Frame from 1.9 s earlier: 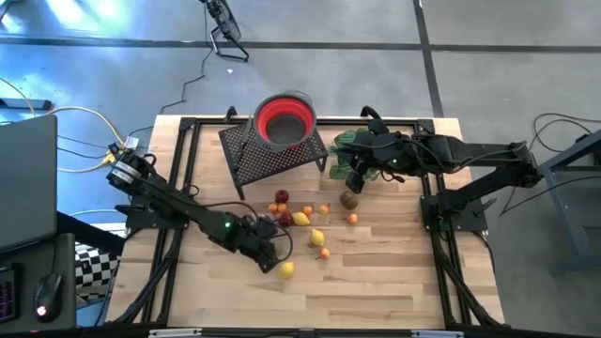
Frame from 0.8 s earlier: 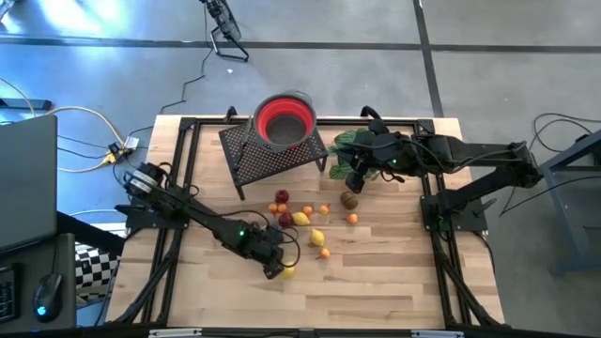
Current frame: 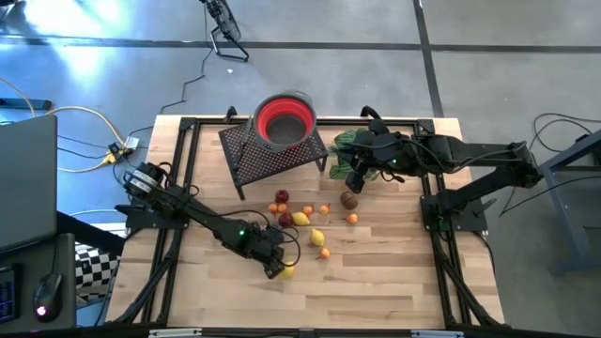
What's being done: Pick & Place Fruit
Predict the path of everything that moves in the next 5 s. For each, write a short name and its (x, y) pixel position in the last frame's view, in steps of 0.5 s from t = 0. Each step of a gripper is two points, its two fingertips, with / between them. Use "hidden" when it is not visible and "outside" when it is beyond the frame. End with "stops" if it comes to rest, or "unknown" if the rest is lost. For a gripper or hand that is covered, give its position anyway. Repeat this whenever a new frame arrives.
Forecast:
light brown kiwi: hidden hidden hidden (285, 175) (282, 143) (277, 119) (284, 103) (288, 102) (292, 113) hidden hidden
robot's left gripper: (272, 248)/(278, 260) (272, 247)/(280, 258) (278, 234)/(285, 245) (290, 183)/(294, 193) (286, 138)/(292, 146) (279, 117)/(287, 123) (279, 100)/(290, 106) (283, 102)/(295, 107) (287, 115)/(298, 121) (287, 121)/(298, 127) (287, 121)/(299, 128)

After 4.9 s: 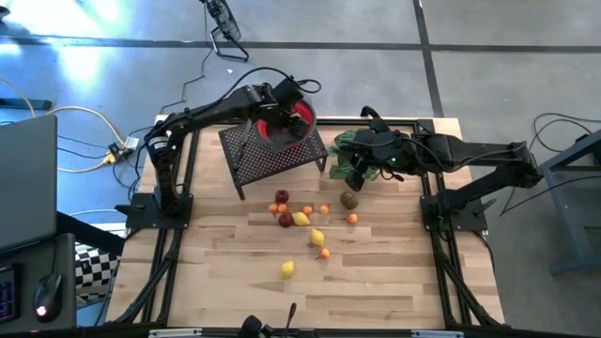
robot's left gripper: (287, 122)/(298, 127) (287, 120)/(301, 128) (285, 104)/(299, 113) (288, 105)/(295, 109) (288, 110)/(293, 114) (292, 127)/(293, 127) (297, 155)/(297, 155) (286, 176)/(286, 176) (262, 181)/(262, 181) (238, 181)/(238, 181) (234, 178)/(234, 178)
robot's right gripper: (339, 151)/(341, 149) (339, 151)/(341, 149) (339, 151)/(341, 149) (339, 152)/(341, 149) (347, 155)/(349, 152) (346, 155)/(347, 153) (347, 156)/(347, 154) (343, 153)/(344, 152) (341, 145)/(342, 144) (336, 148)/(337, 147) (350, 158)/(351, 158)

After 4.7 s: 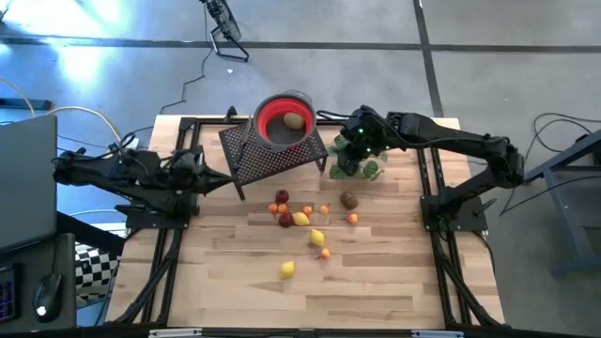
robot's right gripper: (342, 153)/(342, 152) (353, 157)/(353, 156) (350, 155)/(359, 147) (349, 169)/(359, 162) (351, 177)/(362, 172) (350, 181)/(360, 175) (343, 196)/(352, 188) (344, 204)/(352, 195) (339, 205)/(347, 195) (340, 212)/(349, 199) (340, 213)/(348, 200)

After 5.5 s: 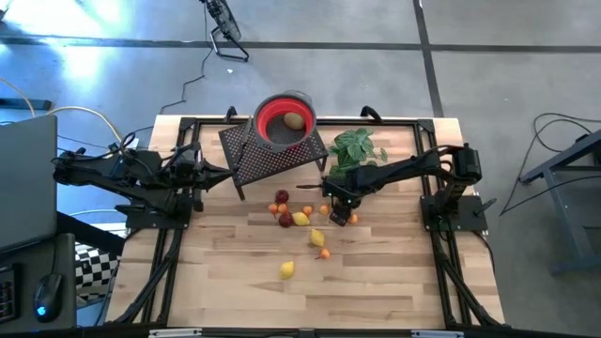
dark brown kiwi: hidden hidden hidden (336, 171) (327, 141) (305, 132) (284, 124) (282, 119) (283, 120) (278, 128) (277, 131)
robot's right gripper: (340, 213)/(347, 202) (340, 213)/(348, 202) (339, 210)/(345, 200) (331, 187)/(337, 177) (318, 147)/(322, 137) (301, 133)/(306, 121) (277, 131)/(282, 119) stops

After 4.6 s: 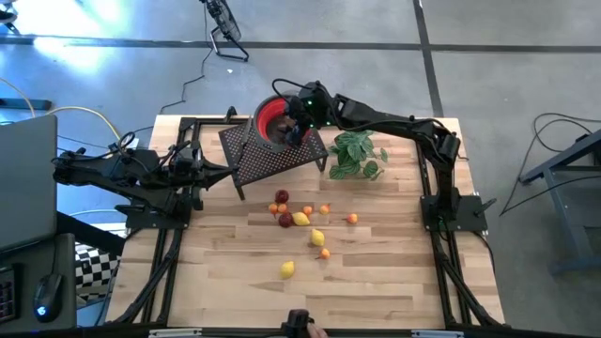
robot's left gripper: (234, 170)/(234, 170) (234, 170)/(234, 170) (234, 171)/(234, 171) (234, 173)/(234, 173) (234, 173)/(234, 173) (238, 173)/(238, 173) (253, 176)/(253, 176) (267, 182)/(267, 182) (279, 194)/(279, 194) (272, 195)/(272, 195) (273, 222)/(273, 222)
robot's right gripper: (278, 128)/(284, 114) (280, 127)/(284, 114) (294, 115)/(297, 106) (313, 111)/(314, 108) (321, 114)/(322, 111) (341, 116)/(342, 114) (360, 115)/(361, 114) (364, 126)/(365, 124) (366, 121)/(367, 119) stops

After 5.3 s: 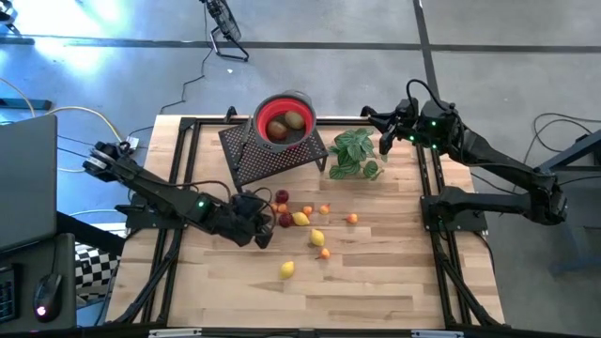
yellow lemon: (300, 219) (300, 219) (300, 219) (301, 219) (301, 218) (303, 217) (308, 218) stops
robot's left gripper: (272, 218)/(272, 218) (265, 220)/(265, 220) (266, 215)/(271, 219) (287, 213)/(295, 222) (286, 217)/(294, 226) (287, 218)/(295, 227) (290, 220)/(297, 230) (289, 222)/(297, 233) (288, 220)/(298, 233) (290, 225)/(300, 237) (292, 225)/(302, 237)

